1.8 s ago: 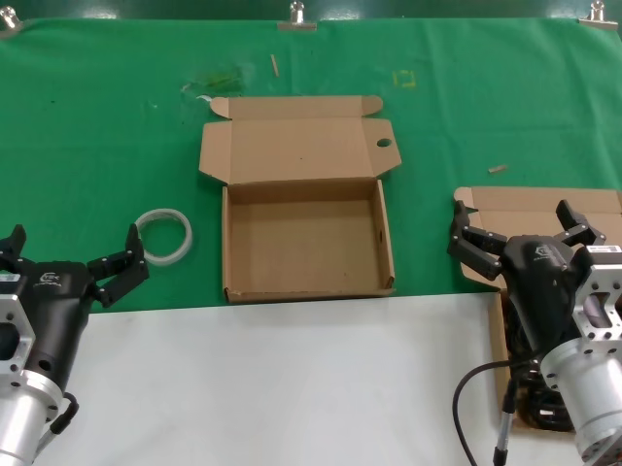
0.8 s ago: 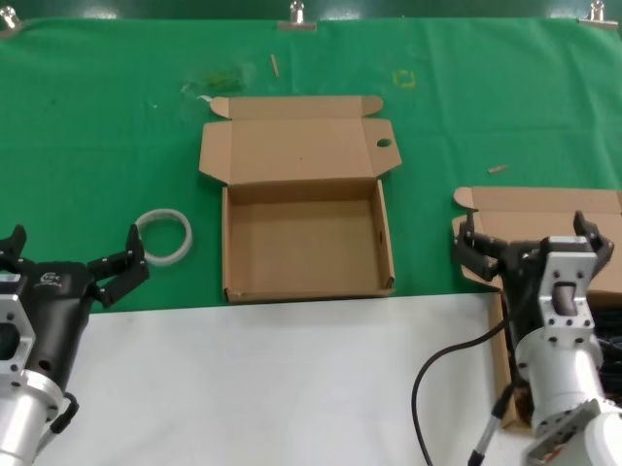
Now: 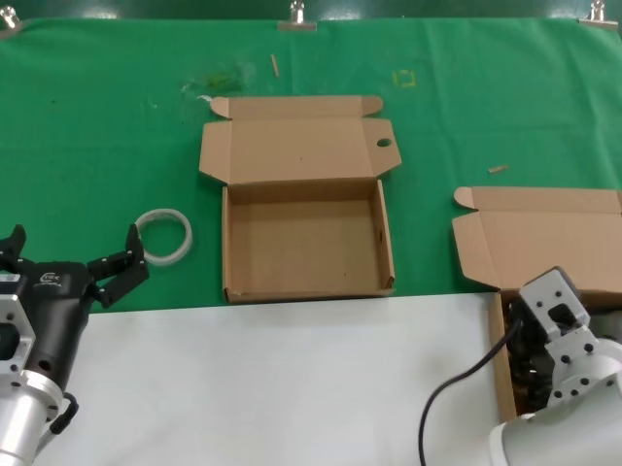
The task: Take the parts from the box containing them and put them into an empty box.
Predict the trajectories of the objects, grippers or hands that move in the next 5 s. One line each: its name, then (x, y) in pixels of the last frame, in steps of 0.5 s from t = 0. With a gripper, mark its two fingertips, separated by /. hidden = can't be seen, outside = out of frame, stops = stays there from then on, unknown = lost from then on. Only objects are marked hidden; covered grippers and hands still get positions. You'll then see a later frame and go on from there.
bundled black power cord: (568, 338) (568, 338) (568, 338) (568, 338) (568, 338) (572, 322) (580, 292) (536, 257) (415, 219) (312, 201) (285, 206)
robot's right gripper: (556, 336)/outside (589, 376)/outside (600, 359)/outside (595, 352)/outside (600, 351)/outside (606, 340)/outside (610, 325)/(620, 316) (544, 254)/(553, 244) (413, 214)/(420, 204) (319, 205)/(326, 195) (293, 210)/(302, 201)

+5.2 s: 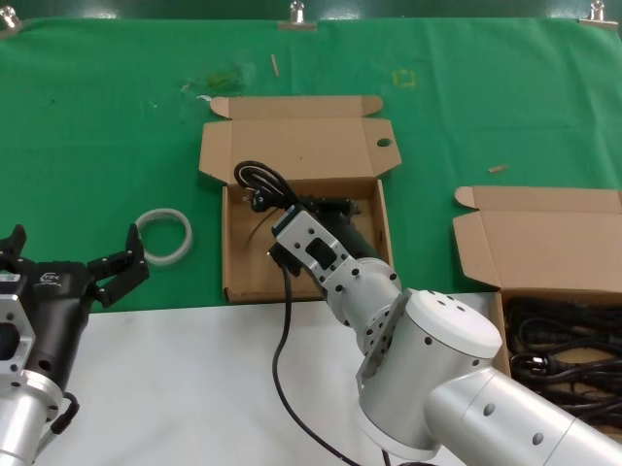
bundled black power cord: (285, 207) (280, 220) stops
robot's right gripper: (293, 210)/(301, 201) (288, 217)/(309, 195) (285, 215)/(331, 178) (301, 201)/(380, 163) (337, 187)/(431, 163) (386, 184)/(483, 173) (439, 196)/(538, 194) (458, 203)/(556, 204) stops

